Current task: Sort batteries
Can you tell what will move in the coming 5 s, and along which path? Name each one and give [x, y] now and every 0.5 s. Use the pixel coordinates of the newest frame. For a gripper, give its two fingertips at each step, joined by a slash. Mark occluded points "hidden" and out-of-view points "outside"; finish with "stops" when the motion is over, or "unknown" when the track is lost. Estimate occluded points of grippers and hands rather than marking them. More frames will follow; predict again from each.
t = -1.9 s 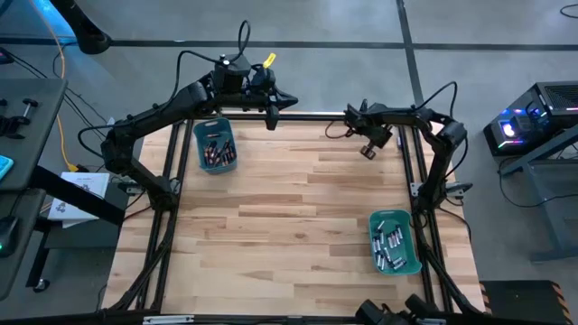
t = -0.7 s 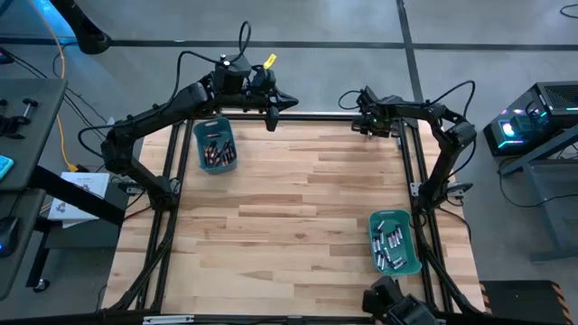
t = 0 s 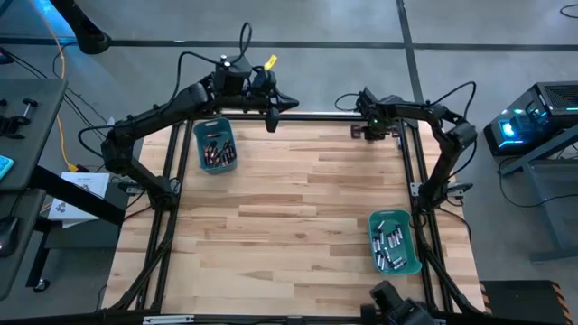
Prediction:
robot's right gripper: [370, 140]/[371, 140] [371, 188]/[372, 187] [405, 247]/[406, 247] [395, 253]/[396, 252] [389, 251]/[395, 248] [367, 201]/[375, 199] [398, 145]/[398, 145] [396, 143]/[396, 143] [398, 147]/[398, 147] [395, 143]/[395, 143] [401, 146]/[401, 146]

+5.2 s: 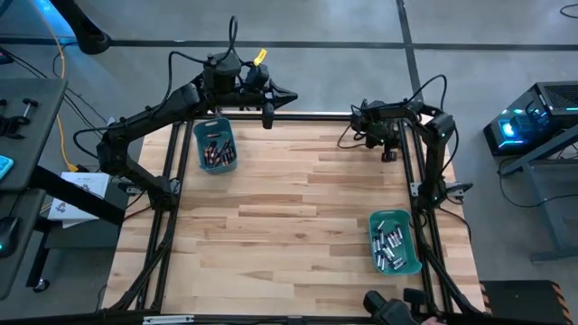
silver battery: hidden [398, 142] hidden [391, 139] [373, 143] [358, 139] [357, 145] hidden hidden hidden [394, 248]
robot's right gripper: [401, 147]/[401, 147] [390, 143]/[390, 143] [402, 145]/[402, 145] [378, 147]/[378, 147] [368, 142]/[372, 141] [356, 134]/[366, 134] [350, 147]/[351, 147] [347, 166]/[347, 165] [383, 229]/[383, 229] [388, 243]/[389, 242] [392, 251]/[401, 246]

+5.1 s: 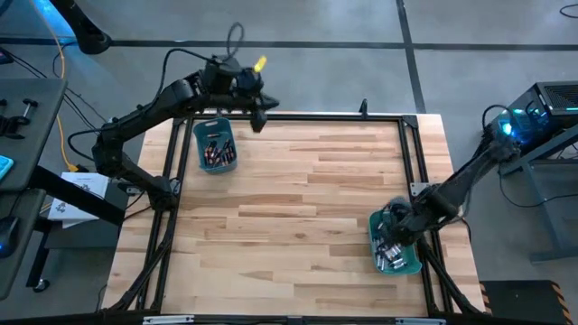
blue bin of dark batteries: [216, 145] [216, 145] [216, 145] [235, 138] [257, 140] [263, 137] [269, 135] stops
robot's left gripper: [281, 100]/[281, 100] [238, 158]/[241, 163] [224, 160]/[228, 168] [244, 160]/[244, 160] [267, 165]/[267, 165] [280, 156]/[280, 156] [283, 152]/[284, 154] [282, 135]/[284, 145] [276, 120]/[280, 131] stops
robot's right gripper: [392, 241]/[401, 236] [382, 148]/[393, 146] [383, 141]/[394, 137] [383, 141]/[394, 138] [382, 141]/[394, 138] [380, 142]/[391, 138] [378, 146]/[389, 142] [375, 194]/[383, 184] [381, 282]/[383, 267] [382, 288]/[385, 274] [385, 278]/[390, 265]

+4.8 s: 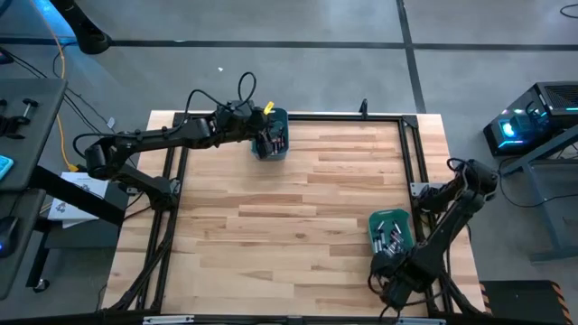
silver battery: [389, 250] hidden hidden hidden hidden hidden hidden hidden [307, 143] [313, 144] [312, 144]
silver battery: [394, 246] [396, 244] hidden hidden hidden hidden hidden hidden [312, 139] [319, 141] [319, 142]
green bin of silver batteries: [393, 241] [393, 241] [375, 212] [356, 182] [332, 151] [313, 136] [306, 134] [306, 134] [307, 134] [313, 135] [313, 135]
robot's left gripper: [276, 122]/[281, 132] [276, 122]/[281, 132] [276, 122]/[281, 132] [274, 125]/[279, 134] [263, 132]/[268, 141] [252, 135]/[258, 143] [251, 136]/[257, 143] [230, 142]/[238, 146] [240, 133]/[244, 133] [257, 128]/[258, 128] [240, 115]/[240, 115]
robot's right gripper: [389, 286]/[393, 273] [393, 282]/[395, 271] [379, 253]/[379, 252] [361, 210]/[361, 210] [337, 169]/[337, 169] [313, 161]/[313, 161] [300, 158]/[300, 156] [296, 145]/[298, 134] [325, 116]/[330, 106] [339, 117]/[346, 108] [352, 124]/[358, 117]

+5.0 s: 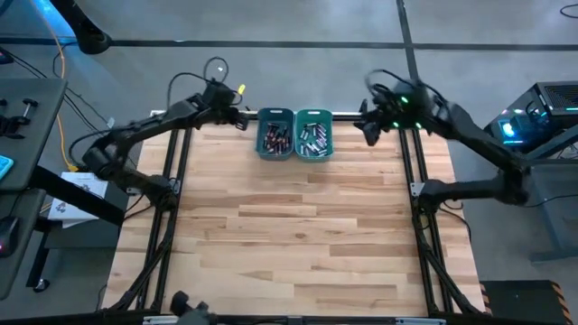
robot's left gripper: [240, 115]/[240, 115] [226, 101]/[227, 101] [213, 113]/[213, 113] [194, 120]/[194, 120] [178, 124]/[178, 124] [195, 132]/[195, 132] [223, 150]/[223, 150] [224, 155]/[224, 155] [228, 181]/[228, 181] [227, 193]/[227, 193] [227, 193]/[227, 193]
robot's right gripper: [352, 124]/[358, 117] [364, 134]/[365, 130] [360, 163]/[359, 157] [367, 174]/[366, 169] [361, 179]/[361, 178] stops

